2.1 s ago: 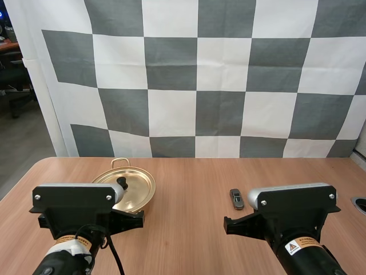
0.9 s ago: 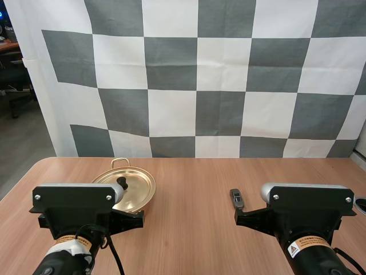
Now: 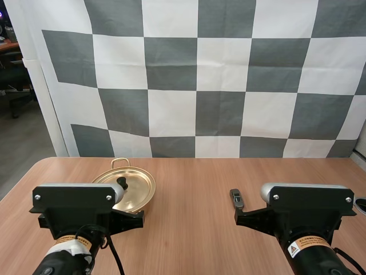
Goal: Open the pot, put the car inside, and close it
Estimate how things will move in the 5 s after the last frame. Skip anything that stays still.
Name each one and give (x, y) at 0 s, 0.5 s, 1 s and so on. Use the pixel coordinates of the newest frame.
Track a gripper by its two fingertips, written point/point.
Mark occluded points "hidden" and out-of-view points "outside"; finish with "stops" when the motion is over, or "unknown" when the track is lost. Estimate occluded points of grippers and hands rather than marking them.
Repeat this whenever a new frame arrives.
robot's left gripper: (109, 194)/(109, 194) (109, 194)/(109, 194) (105, 180)/(105, 180) (89, 100)/(89, 100) (65, 35)/(65, 35) (86, 35)/(86, 35) (108, 144)/(108, 144) (104, 160)/(104, 160) (104, 160)/(104, 160) (76, 152)/(106, 166) (104, 147)/(135, 155)
robot's right gripper: (271, 193)/(271, 193) (268, 193)/(268, 193) (272, 183)/(272, 183) (279, 123)/(279, 123) (301, 62)/(301, 62) (275, 55)/(275, 55) (262, 127)/(262, 127) (262, 136)/(262, 136) (261, 136)/(261, 136) (255, 135)/(255, 135) (256, 135)/(257, 135)

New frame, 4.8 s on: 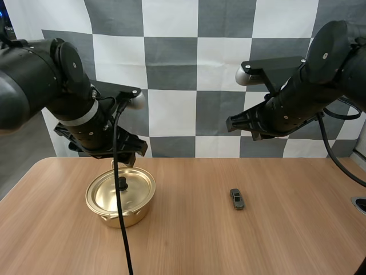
gold pot lid with black knob: (121, 191) (121, 191) (121, 191) (121, 191) (121, 191) (121, 190) (120, 182) (111, 158) (97, 127) (86, 103) (86, 104)
robot's left gripper: (99, 155)/(130, 164) (108, 169)/(137, 176) (108, 166)/(135, 174) (112, 175)/(137, 182) (113, 181)/(138, 188) (119, 183)/(131, 186) (119, 181)/(129, 183) (111, 139)/(122, 142) (81, 92)/(97, 98) stops
robot's right gripper: (256, 135)/(256, 135) (257, 135)/(257, 135) (257, 137)/(257, 137) (257, 139)/(257, 139) (257, 139)/(257, 139) (257, 139)/(257, 139) (257, 138)/(257, 138) (257, 133)/(257, 133) (235, 168)/(262, 163) (229, 159)/(255, 154) (228, 184)/(252, 179)

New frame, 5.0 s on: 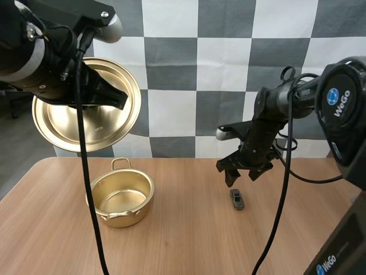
gold pot lid with black knob: (86, 104) (91, 125) (91, 125) (91, 125) (87, 119) (61, 85) (0, 34) stops
gray toy car: (237, 199) (237, 199) (237, 199) (238, 199) (239, 189) (209, 151) (172, 143) (151, 161) (132, 172) (126, 177) (113, 190)
robot's left gripper: (81, 93)/(96, 99) (87, 116)/(101, 121) (87, 115)/(101, 121) (87, 115)/(101, 121) (86, 115)/(101, 120) (64, 79)/(82, 85) outside outside outside stops
robot's right gripper: (228, 184)/(252, 179) (227, 194)/(250, 189) (225, 202)/(247, 197) (225, 200)/(246, 195) (235, 198)/(245, 196) (210, 150)/(219, 149) (166, 142)/(174, 138) (131, 187)/(138, 181) (126, 174)/(133, 168) (120, 178)/(127, 174) (107, 190)/(114, 186)

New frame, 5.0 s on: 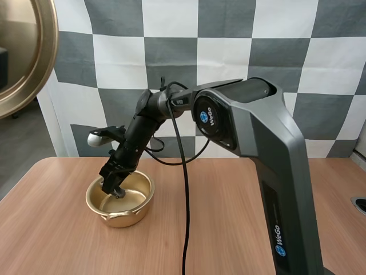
gold pot lid with black knob: (0, 36) (0, 36) (0, 36) (0, 36) (0, 36) (5, 47) (33, 99) (75, 132) (109, 160) (116, 173) (121, 181)
gray toy car: (113, 190) (120, 195) (120, 197) (119, 202) (118, 201) (118, 201) (118, 201) (118, 201) (118, 201) hidden hidden
robot's left gripper: outside outside outside outside outside outside (27, 87)/(49, 95) (90, 139)/(102, 144) (107, 152)/(117, 156) (112, 169)/(121, 173) (119, 171)/(128, 175)
robot's right gripper: (107, 190)/(114, 186) (114, 197)/(121, 192) (113, 196)/(121, 192) (109, 196)/(124, 188) (106, 192)/(123, 183) (112, 159)/(128, 145) (175, 72)/(201, 66) (220, 39)/(249, 41) (232, 8)/(270, 6) (232, 1)/outside (233, 3)/outside

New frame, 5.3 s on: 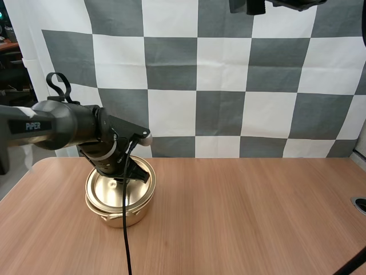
robot's left gripper: (120, 175)/(129, 179) (120, 177)/(129, 181) (119, 174)/(129, 178) (112, 175)/(135, 187) (111, 165)/(135, 176) (111, 166)/(134, 179) (109, 162)/(132, 176) (100, 134)/(125, 147) (110, 114)/(112, 115) (73, 78)/(73, 78) (52, 104)/(52, 105)
robot's right gripper: (235, 4)/outside (235, 4)/outside (234, 4)/outside (234, 4)/outside (234, 4)/outside (234, 4)/outside (234, 4)/outside (236, 5)/outside (242, 11)/(283, 4) (248, 15)/(290, 9) (267, 12)/(270, 12)

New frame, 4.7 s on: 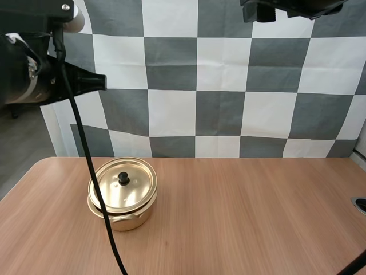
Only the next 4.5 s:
robot's left gripper: (58, 83)/(58, 83) (47, 116)/(47, 116) (75, 145)/(75, 145) (101, 183)/(101, 183) (104, 197)/(104, 197) stops
robot's right gripper: (248, 14)/(291, 10) (272, 37)/(272, 37) (274, 94)/(274, 94) (269, 95)/(269, 95) (262, 107)/(262, 107) (259, 144)/(259, 144) (262, 139)/(262, 139) (267, 172)/(267, 172) (264, 187)/(264, 187) (257, 196)/(257, 196)

